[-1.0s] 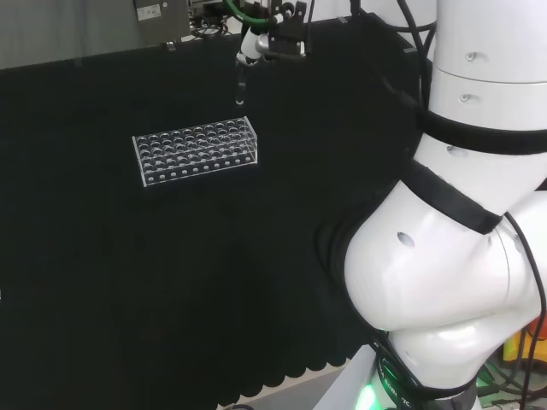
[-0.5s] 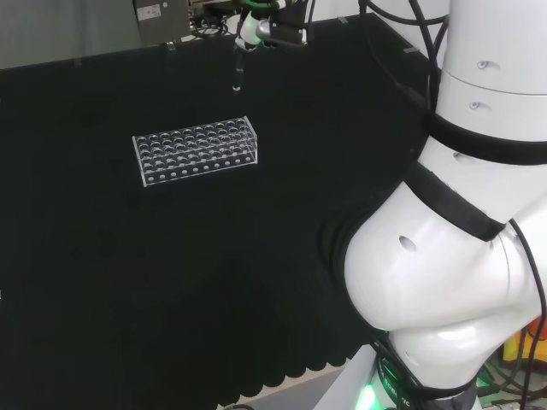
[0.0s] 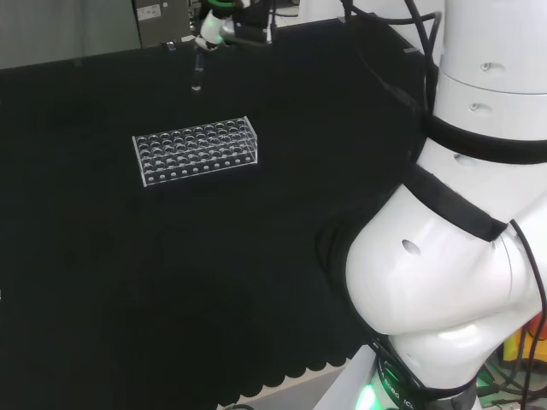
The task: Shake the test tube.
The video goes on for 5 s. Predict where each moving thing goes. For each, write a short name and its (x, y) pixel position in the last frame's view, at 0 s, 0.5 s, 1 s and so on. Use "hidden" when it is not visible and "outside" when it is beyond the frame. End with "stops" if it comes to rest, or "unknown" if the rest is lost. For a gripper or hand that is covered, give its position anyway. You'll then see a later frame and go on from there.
clear glass test tube: (198, 67) (157, 67) (202, 71) (267, 65) (292, 63) (243, 67) (207, 71) (226, 72) (278, 70) (282, 69) (229, 76)
robot's hand: (213, 47) (171, 45) (214, 51) (292, 45) (307, 40) (253, 46) (191, 50) (224, 50) (297, 48) (301, 46) (240, 55)

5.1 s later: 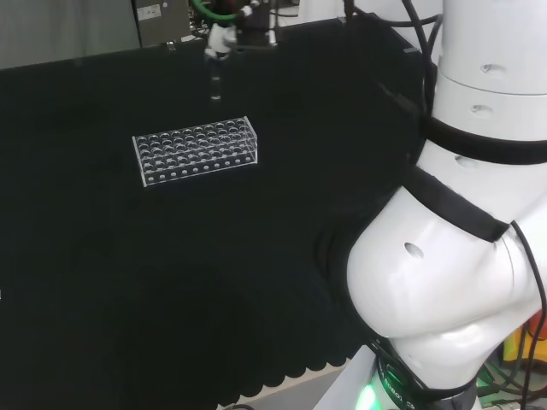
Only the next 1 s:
clear glass test tube: (215, 78) (162, 85) (193, 83)
robot's hand: (224, 56) (172, 63) (203, 61)

